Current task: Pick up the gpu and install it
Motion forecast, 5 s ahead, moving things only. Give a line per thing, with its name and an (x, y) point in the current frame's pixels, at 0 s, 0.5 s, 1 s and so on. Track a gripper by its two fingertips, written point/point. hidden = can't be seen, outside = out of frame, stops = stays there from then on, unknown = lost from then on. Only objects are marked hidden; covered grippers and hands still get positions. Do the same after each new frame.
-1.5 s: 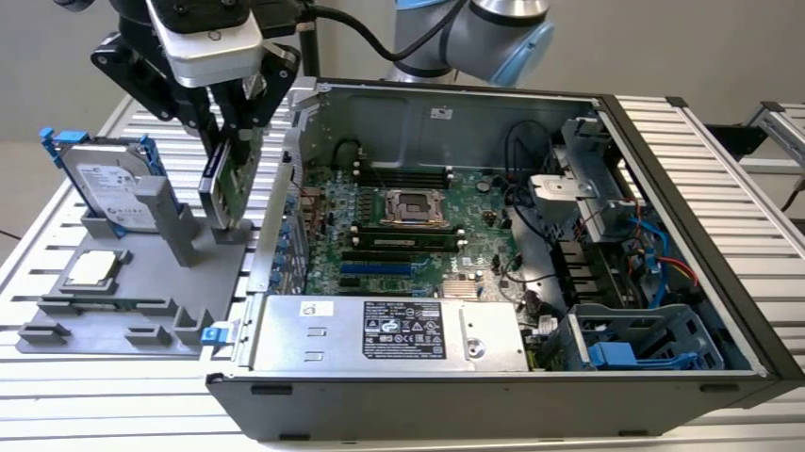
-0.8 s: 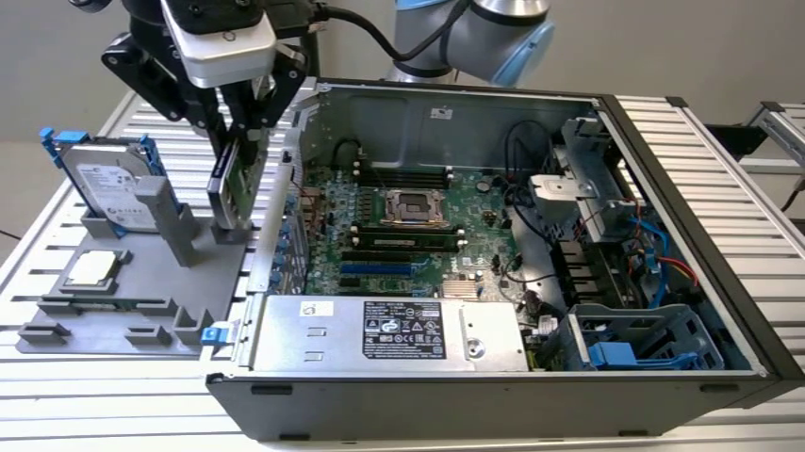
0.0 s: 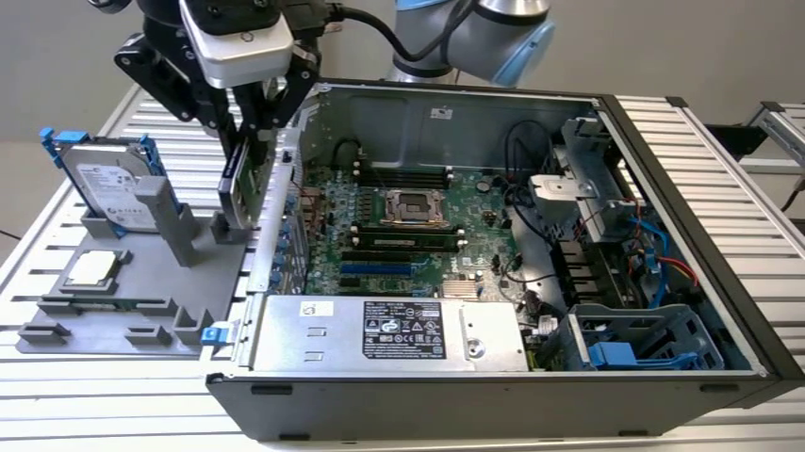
graphics card with metal bracket: (250, 167) (255, 167) (260, 167) (265, 167) (270, 167) (275, 167) (280, 167) (286, 167) (292, 167) (300, 167) (308, 167)
gripper: (252, 159)/(252, 159) (257, 159)/(257, 159) (263, 159)/(263, 159) (268, 159)/(268, 159) (273, 159)/(273, 159) (278, 159)/(278, 159) (284, 159)/(284, 159) (291, 159)/(291, 159) (299, 160)/(299, 160) (307, 160)/(307, 160) (315, 160)/(315, 160)

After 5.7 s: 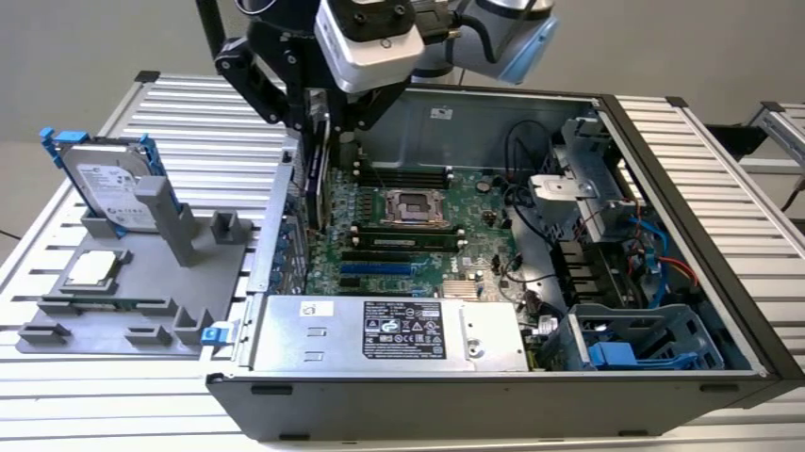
graphics card with metal bracket: (320, 167) (327, 167) (336, 167) (343, 167) (351, 167) (358, 167) (365, 167) (370, 167) (373, 167) (373, 167) (379, 167)
gripper: (327, 160)/(327, 160) (335, 160)/(335, 160) (342, 161)/(342, 161) (350, 161)/(350, 161) (358, 161)/(358, 161) (364, 161)/(364, 161) (369, 161)/(369, 161) (373, 161)/(373, 161) (376, 161)/(376, 161) stops

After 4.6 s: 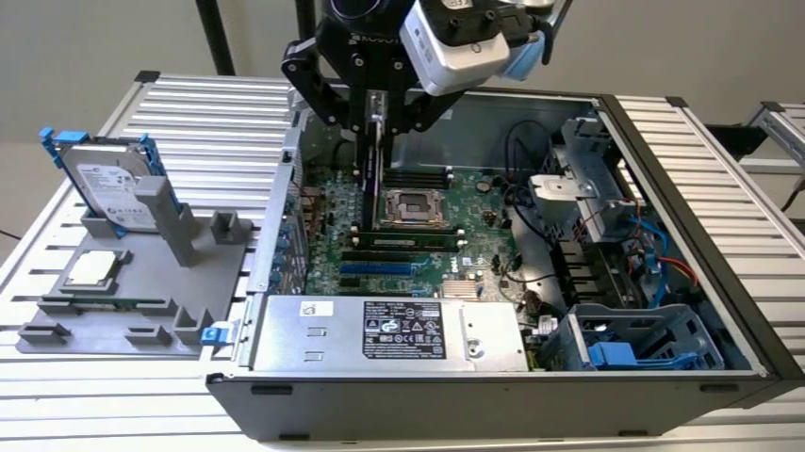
graphics card with metal bracket: (374, 167) (381, 167) (390, 167) (401, 167) (410, 167) (419, 167) (428, 167) (436, 167) (444, 167) (451, 167) (457, 167)
gripper: (376, 161)/(376, 161) (383, 161)/(383, 161) (392, 161)/(392, 161) (402, 162)/(402, 162) (412, 162)/(412, 162) (421, 162)/(421, 162) (429, 162)/(429, 162) (437, 162)/(437, 162) (444, 163)/(444, 163) (450, 163)/(450, 163) (457, 163)/(457, 163)

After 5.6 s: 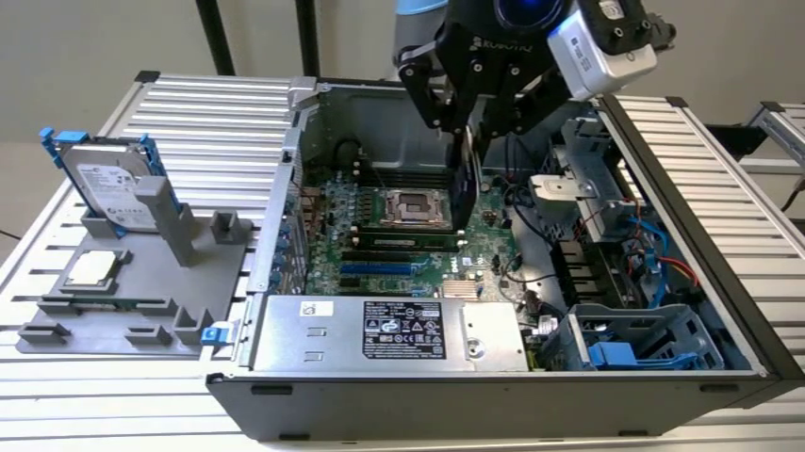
graphics card with metal bracket: (465, 167) (469, 167) (473, 167) (477, 167) (479, 167) (481, 167) (483, 167) stops
gripper: (465, 163)/(465, 163) (472, 163)/(472, 163) (477, 163)/(477, 163) (477, 163)/(477, 163) (478, 163)/(478, 163) (482, 163)/(482, 163) stops

